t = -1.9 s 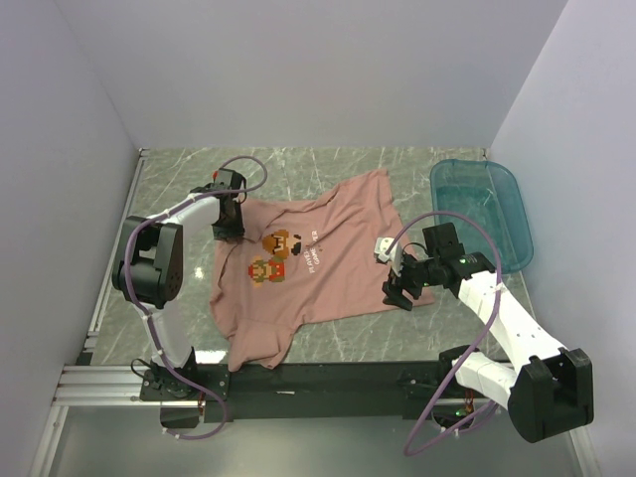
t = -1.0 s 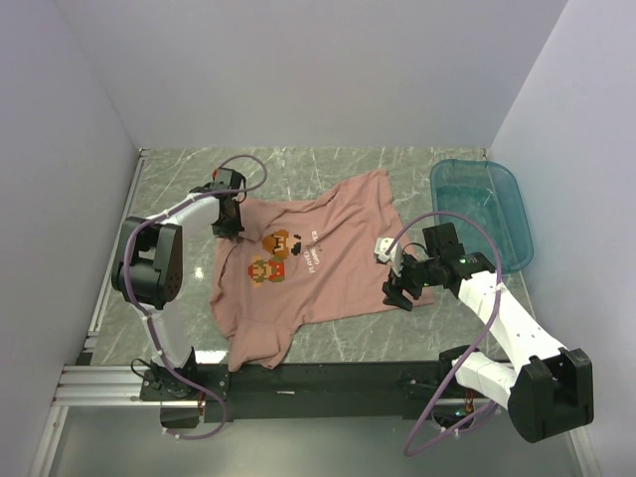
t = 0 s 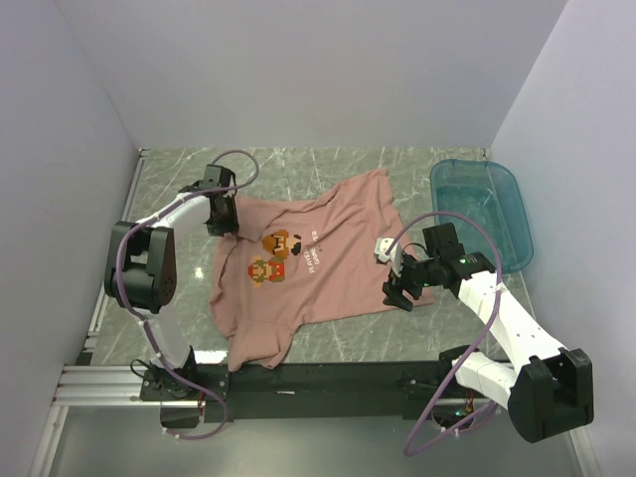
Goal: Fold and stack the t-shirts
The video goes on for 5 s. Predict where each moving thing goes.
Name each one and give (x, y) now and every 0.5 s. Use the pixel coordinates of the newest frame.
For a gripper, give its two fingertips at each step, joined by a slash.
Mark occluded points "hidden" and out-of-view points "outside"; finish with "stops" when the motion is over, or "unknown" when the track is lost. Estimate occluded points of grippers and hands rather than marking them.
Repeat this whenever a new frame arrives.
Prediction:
robot's left gripper: (225, 235)/(234, 233) (231, 240)/(237, 239) (216, 234)/(216, 234) (179, 231)/(187, 225) (206, 207)/(220, 201) (232, 222)/(240, 218) (231, 224)/(241, 220) (229, 227)/(238, 224) (236, 228)/(238, 228) (260, 181)/(271, 177) (243, 198)/(253, 193)

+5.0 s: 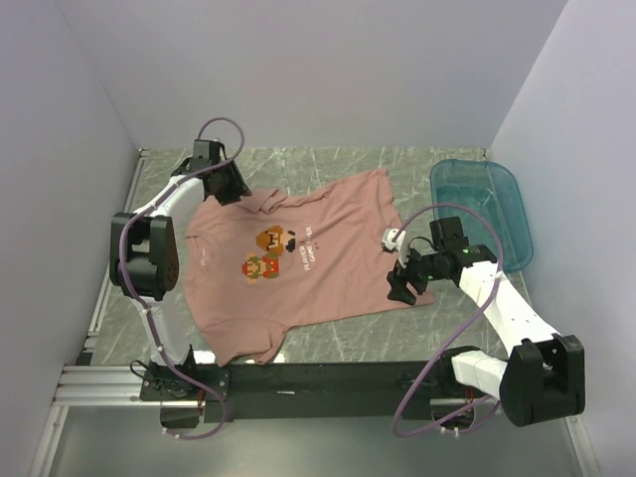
pink t-shirt with pixel print: (298, 260) (298, 260) (298, 260) (298, 260) (298, 260) (298, 260) (298, 260) (306, 267) (312, 271) (314, 274) (314, 277)
robot's left gripper: (242, 199)/(252, 193) (251, 211)/(260, 205) (252, 213)/(260, 208) (258, 209)/(258, 208) (254, 203)/(254, 203) (245, 190)/(245, 190) (242, 186)/(242, 186) (234, 186)/(234, 186) (228, 186)/(228, 186) (183, 195)/(183, 195) (182, 197)/(182, 197)
robot's right gripper: (388, 297)/(395, 276) (388, 297)/(395, 276) (388, 298)/(395, 277) (388, 298)/(395, 277) (388, 298)/(395, 277) (384, 304)/(387, 281) (385, 315)/(385, 300) (394, 317)/(394, 317) (405, 329)/(402, 314) (371, 228)/(381, 217) (361, 176)/(372, 175)

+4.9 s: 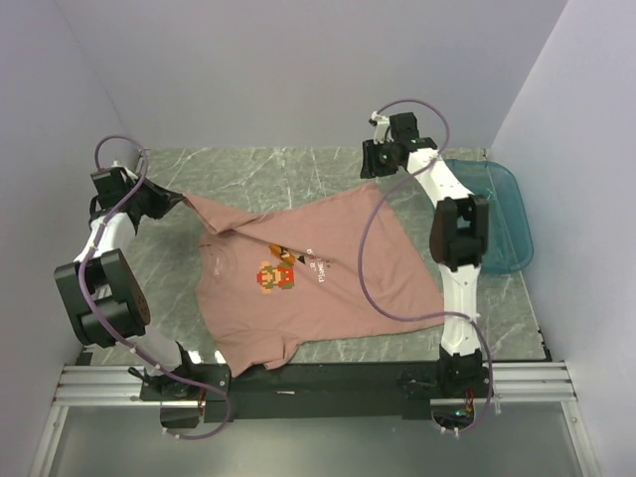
robot's right gripper: (362, 177)/(372, 175) (369, 182)/(384, 180) (368, 188)/(382, 185) (367, 194)/(373, 193) (365, 192)/(376, 189) (368, 195)/(378, 191) (371, 197)/(380, 192) (373, 198)/(377, 194) (374, 199)/(375, 198) (372, 204)/(372, 204) (371, 210)/(375, 208)

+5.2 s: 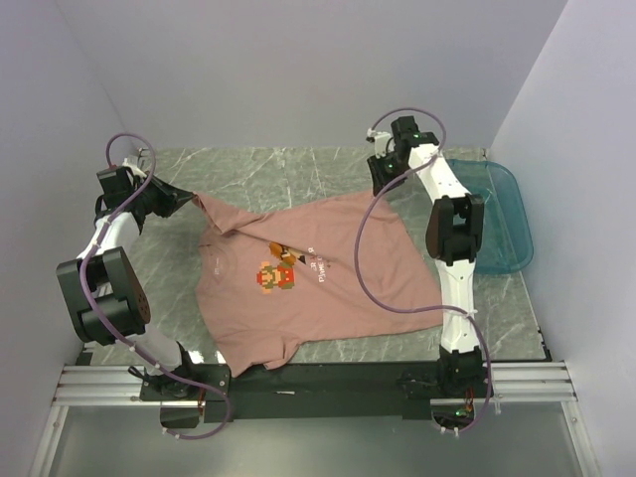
pink t-shirt with pixel print: (314, 277) (314, 277) (314, 277) (314, 277) (314, 275) (315, 272) (313, 262) (308, 242) (298, 214) (312, 241) (306, 287)
robot's left gripper: (193, 194)/(193, 194) (193, 194)/(193, 194) (193, 194)/(193, 194) (193, 194)/(193, 194) (193, 194)/(193, 194) (194, 192)/(194, 192) (197, 180)/(197, 180) (180, 148)/(180, 148) (112, 81)/(112, 81) (81, 69)/(81, 69) (193, 166)/(193, 166)
robot's right gripper: (375, 195)/(382, 192) (376, 183)/(389, 180) (375, 192)/(385, 189) (377, 192)/(377, 192) (376, 182)/(376, 182) (382, 162)/(382, 162) (388, 159)/(388, 159) (408, 135)/(408, 135) (514, 98)/(514, 98) (536, 76)/(536, 76) (402, 159)/(402, 159)

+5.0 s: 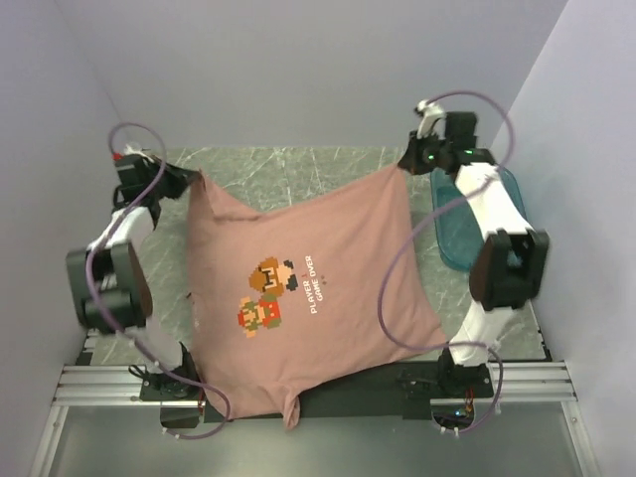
pink t-shirt with pixel print: (305, 291) (311, 264) (312, 261) (313, 261) (313, 261) (313, 261) (313, 262) (313, 267) (314, 270) stops
robot's left gripper: (197, 173)/(197, 173) (212, 170)/(212, 170) (213, 168)/(213, 168) (213, 171)/(213, 171) (209, 174)/(209, 174) (211, 186)/(211, 186) (213, 186)/(213, 186) (217, 198)/(217, 198) (218, 207)/(218, 207) (219, 211)/(219, 211) (220, 216)/(220, 216)
robot's right gripper: (398, 165)/(398, 165) (385, 161)/(385, 161) (389, 163)/(389, 163) (395, 162)/(395, 162) (397, 159)/(397, 159) (396, 152)/(396, 152) (395, 153)/(395, 153) (396, 173)/(396, 173) (397, 171)/(397, 171) (402, 172)/(402, 172) (402, 175)/(402, 175)

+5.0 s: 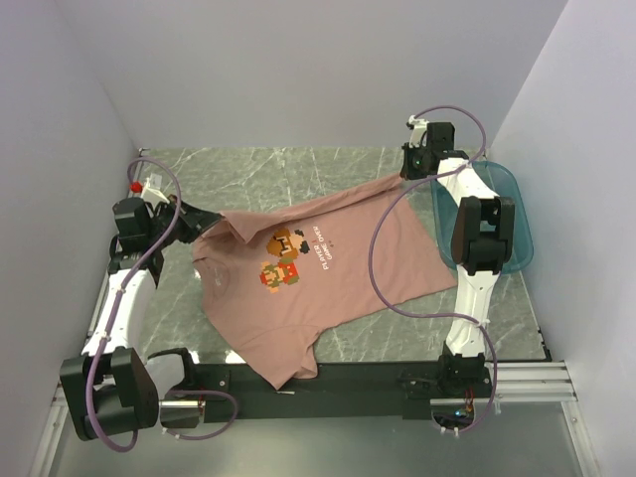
robot's left gripper: (220, 216)/(220, 216) (224, 228)/(224, 228) (226, 233)/(226, 233) (227, 236)/(227, 236) (227, 233)/(227, 233) stops
robot's right gripper: (402, 175)/(402, 175) (402, 176)/(402, 176) (393, 168)/(404, 165) (290, 250)/(294, 236) (258, 251)/(271, 242) (241, 258)/(257, 249) (245, 243)/(259, 237) (249, 248)/(265, 242) (239, 248)/(257, 239) (246, 245)/(262, 237) (241, 251)/(259, 242)

